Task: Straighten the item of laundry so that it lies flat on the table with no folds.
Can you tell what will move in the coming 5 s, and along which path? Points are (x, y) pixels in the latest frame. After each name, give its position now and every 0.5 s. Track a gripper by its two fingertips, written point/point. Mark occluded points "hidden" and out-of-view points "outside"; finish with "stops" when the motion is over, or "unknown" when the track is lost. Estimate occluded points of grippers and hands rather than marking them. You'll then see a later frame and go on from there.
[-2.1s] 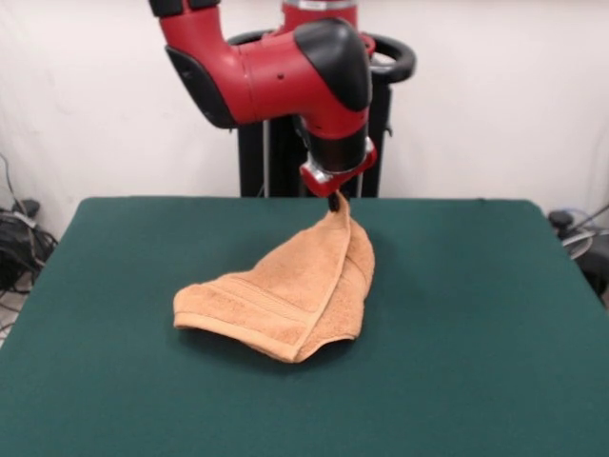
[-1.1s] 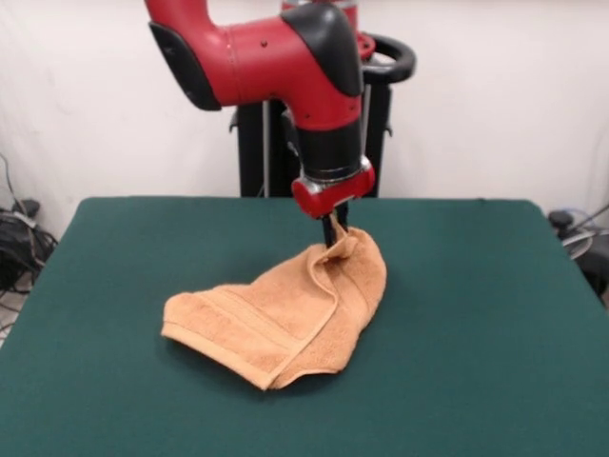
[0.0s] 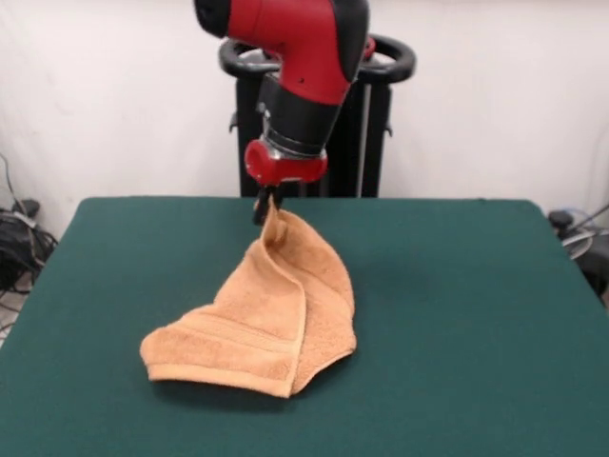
orange towel: (265, 317) (255, 346) (226, 354) (214, 360) (214, 362) (218, 362) (219, 362) (215, 359) (213, 360) (211, 363) (210, 370)
gripper: (267, 220)/(267, 220) (231, 256)/(231, 256) (161, 260)/(161, 260) (146, 267)/(146, 267) (157, 281)/(157, 281) (168, 284)/(168, 284) (169, 280)/(169, 280) (158, 267)/(158, 267) (156, 273)/(156, 273) (145, 286)/(145, 286) (139, 292)/(139, 292)

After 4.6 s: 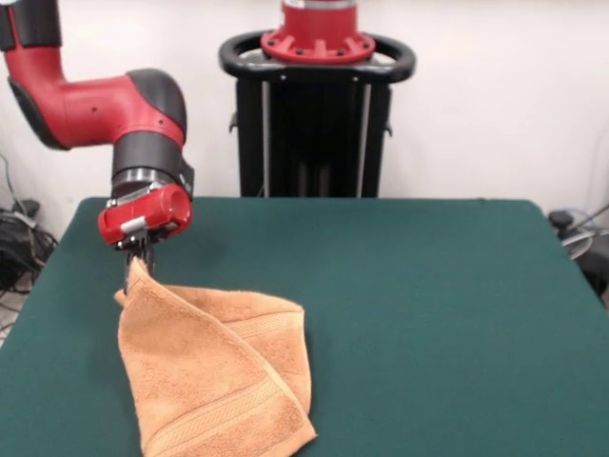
orange towel: (211, 364) (210, 372) (197, 374) (181, 370) (172, 367) (170, 368) (172, 372) (180, 372) (174, 368) (157, 363) (142, 360)
gripper: (143, 288)/(143, 288) (138, 293)/(138, 293) (113, 293)/(113, 293) (89, 290)/(89, 290) (67, 290)/(67, 290) (69, 292)/(69, 292) (82, 299)/(82, 299) (105, 296)/(105, 296) (108, 276)/(108, 276) (66, 269)/(66, 269) (35, 268)/(35, 268)

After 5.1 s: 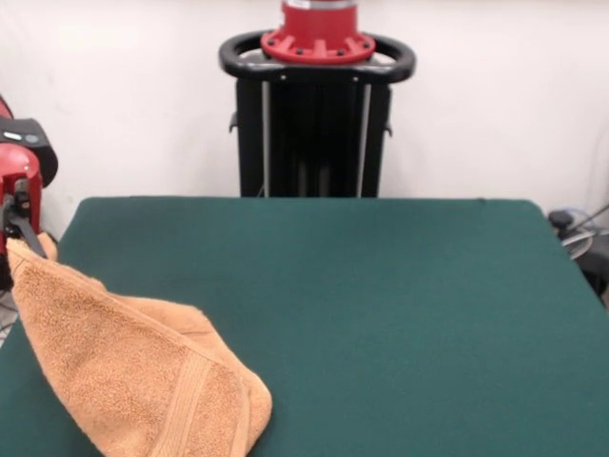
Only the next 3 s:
orange towel: (139, 360) (139, 362) (139, 361) (133, 390) stops
gripper: (36, 269)/(36, 269) (38, 269)/(38, 269) (39, 266)/(39, 266) (52, 250)/(46, 279) (45, 247)/(39, 277) (49, 249)/(43, 279) (67, 247)/(57, 275)

